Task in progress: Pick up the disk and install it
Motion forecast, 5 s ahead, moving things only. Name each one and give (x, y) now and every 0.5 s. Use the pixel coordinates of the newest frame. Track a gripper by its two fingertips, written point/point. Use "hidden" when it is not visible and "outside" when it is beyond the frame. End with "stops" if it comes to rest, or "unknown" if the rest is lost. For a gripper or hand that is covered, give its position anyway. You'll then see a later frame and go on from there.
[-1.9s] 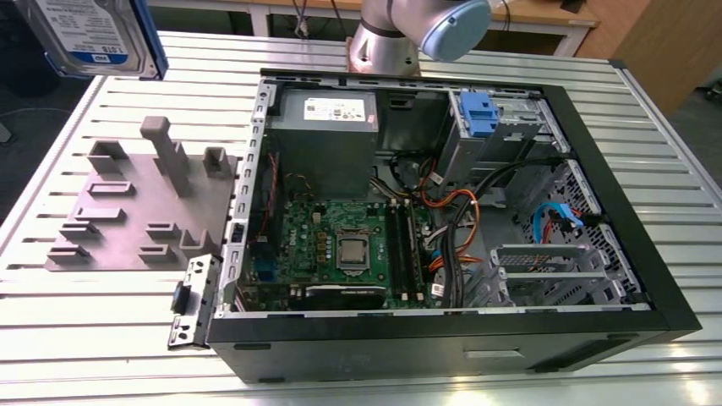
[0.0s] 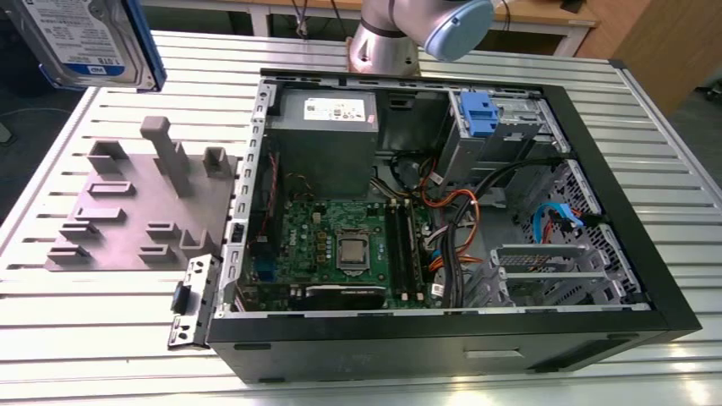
hard disk in blue caddy: (83, 19) (89, 20) (95, 20) (97, 20) (98, 20) (100, 21) (103, 23) stops

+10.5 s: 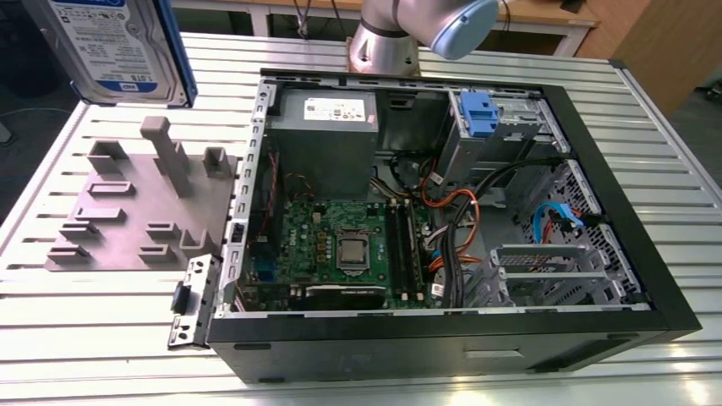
hard disk in blue caddy: (116, 35) (122, 36) (124, 36) (125, 36) (128, 37) (134, 39) (138, 40) (141, 41) stops

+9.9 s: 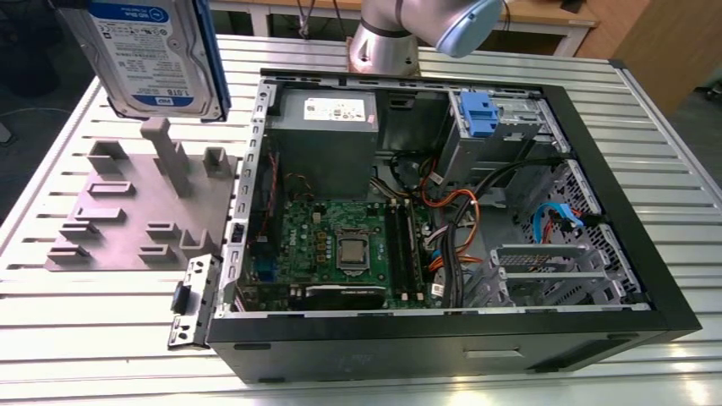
hard disk in blue caddy: (152, 48) (151, 53) (155, 56) (162, 56) (163, 56) (164, 58) (164, 60) (164, 62) (168, 64) (176, 65) (183, 65)
gripper: outside/(75, 5) outside/(71, 11) outside/(77, 13) outside/(86, 13) outside/(87, 13) outside/(88, 13) outside/(89, 14) (101, 2)/(86, 20) (106, 3)/(92, 22) (116, 5)/(103, 23) (125, 6)/(112, 24)

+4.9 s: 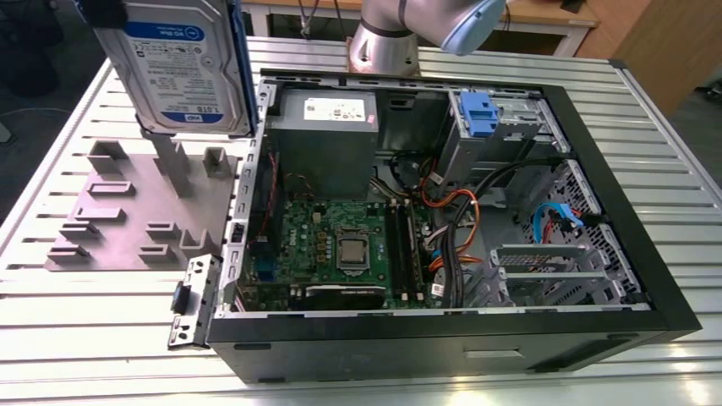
hard disk in blue caddy: (183, 65) (185, 65) (187, 65) (188, 66) (190, 66) (197, 68) (204, 69) (206, 69) stops
gripper: (124, 5)/(111, 24) (126, 6)/(113, 24) (127, 6)/(114, 24) (127, 6)/(115, 24) (130, 6)/(117, 24) (135, 8)/(123, 26) (150, 9)/(138, 28) (152, 9)/(141, 28) (153, 9)/(141, 28) (153, 9)/(142, 28) (159, 10)/(148, 28)

